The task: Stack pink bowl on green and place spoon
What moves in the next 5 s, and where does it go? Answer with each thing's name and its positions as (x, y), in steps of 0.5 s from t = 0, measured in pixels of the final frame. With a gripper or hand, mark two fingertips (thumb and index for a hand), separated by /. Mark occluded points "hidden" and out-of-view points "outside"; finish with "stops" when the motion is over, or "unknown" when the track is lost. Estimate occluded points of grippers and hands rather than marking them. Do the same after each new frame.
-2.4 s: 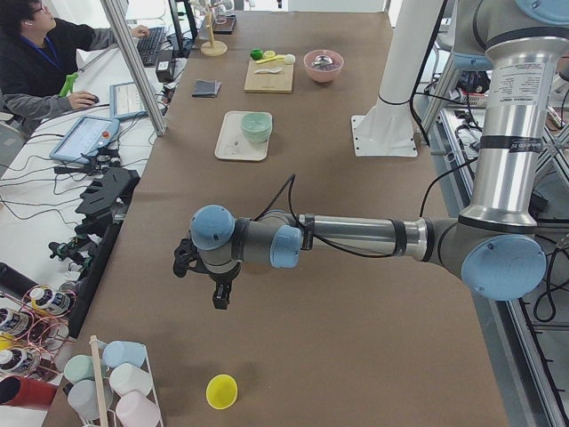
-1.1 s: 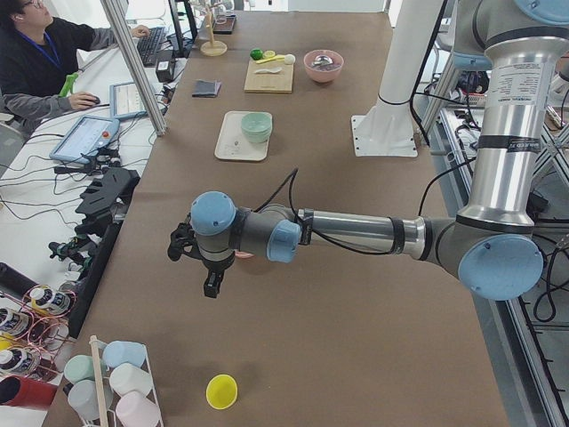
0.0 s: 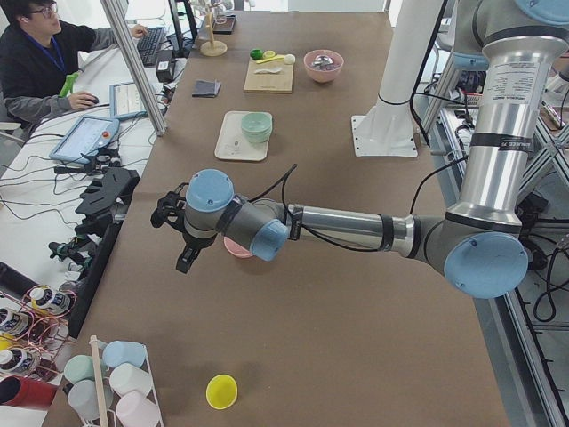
small pink bowl: (241, 245) (241, 245) (241, 245) (240, 242) (238, 228) (236, 215) (234, 197) (237, 146) (242, 126) (248, 120) (253, 115)
hand on the left: (90, 95)/(99, 99) (90, 95)/(99, 99) (90, 95)/(99, 99) (87, 95)/(96, 99) (76, 96)/(84, 99) (64, 96)/(71, 99) (54, 96)/(60, 99) (55, 92)/(62, 92) stops
hand on the right: (141, 36)/(147, 33) (119, 46)/(121, 45) (96, 56)/(96, 58) (77, 65)/(75, 68) (73, 69)/(73, 72) (68, 72)/(71, 75) (64, 76)/(69, 79) stops
robot's left gripper: (186, 266)/(203, 238) (188, 259)/(206, 235) (211, 266)/(223, 242) (228, 266)/(237, 245) (237, 260)/(240, 253) (237, 250)/(237, 249) (224, 207)/(225, 207) (230, 154)/(230, 153) (245, 121)/(245, 121) (249, 120)/(249, 119) (252, 126)/(252, 125)
robot's right gripper: outside (258, 12)/(256, 5) (259, 26)/(257, 19) stops

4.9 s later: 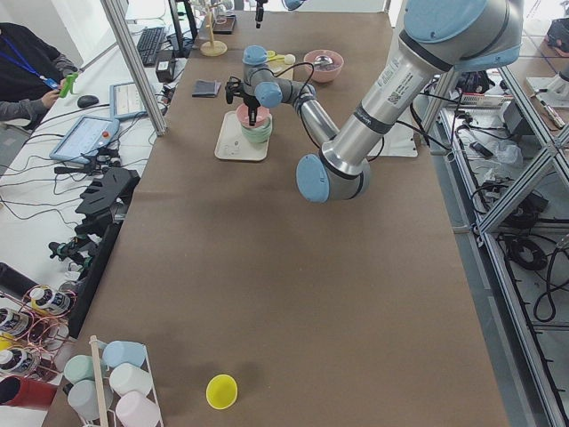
robot's left gripper: (252, 125)/(252, 125) (254, 127)/(254, 126) (257, 130)/(257, 129) (257, 131)/(257, 131) (256, 131)/(256, 131) (255, 131)/(255, 131) (255, 132)/(255, 130) (245, 132)/(246, 118) (228, 155)/(234, 136) (215, 196)/(227, 176) (213, 203)/(225, 182)
robot's right gripper: (258, 28)/(258, 21) (259, 28)/(258, 21) (259, 28)/(258, 21) (259, 28)/(258, 21) (259, 28)/(258, 21) (259, 28)/(258, 21) (259, 28)/(258, 21) (258, 28)/(258, 21) (252, 36)/(253, 29) (250, 60)/(252, 52) (258, 71)/(260, 65)

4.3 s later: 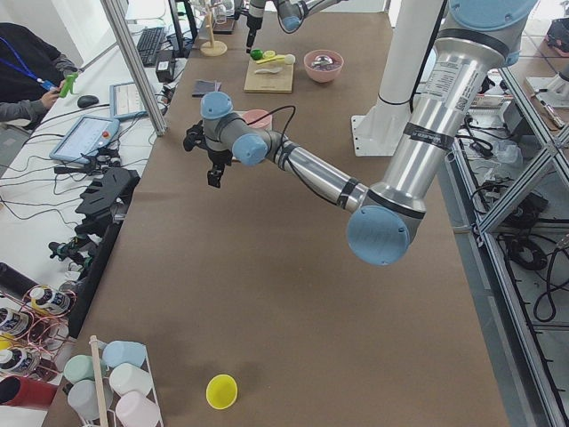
white spoon: (269, 70) (269, 70) (269, 70) (269, 70) (259, 68) (249, 66) (239, 64) (238, 76) (240, 92) (246, 104) (252, 114)
robot's left gripper: (217, 187)/(228, 167) (214, 203)/(226, 182) (213, 203)/(225, 183) (213, 203)/(225, 183) (213, 203)/(225, 183) (208, 206)/(221, 185) (182, 245)/(201, 222) (171, 296)/(197, 271) (178, 307)/(204, 281) stops
robot's right gripper: (249, 53)/(251, 46) (255, 69)/(256, 63) (264, 71)/(265, 65) (266, 73)/(267, 68) (266, 72)/(267, 71) (255, 69)/(256, 68) (238, 65)/(240, 64) (230, 70)/(232, 69) (235, 94)/(238, 93) (242, 112)/(245, 111) (245, 115)/(248, 113)

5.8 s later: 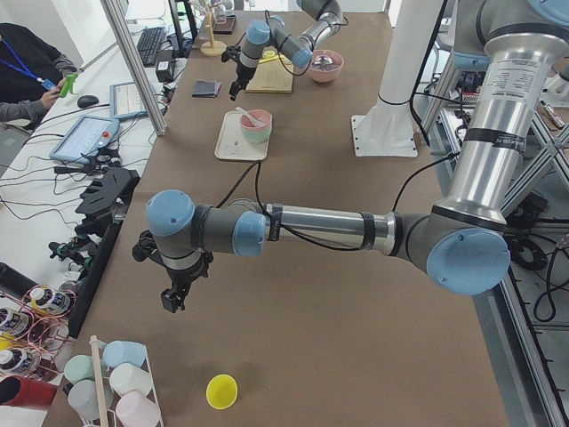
robot's left gripper: (182, 306)/(203, 277) (196, 317)/(209, 284) (218, 321)/(227, 288) (241, 313)/(247, 280) (248, 314)/(254, 281) (253, 320)/(259, 287) (253, 319)/(259, 286) (255, 323)/(260, 289) stops
robot's right gripper: (232, 99)/(242, 89) (229, 57)/(234, 47) (249, 33)/(250, 24) (272, 14)/(270, 5) (294, 7)/outside (298, 9)/(297, 0) stops

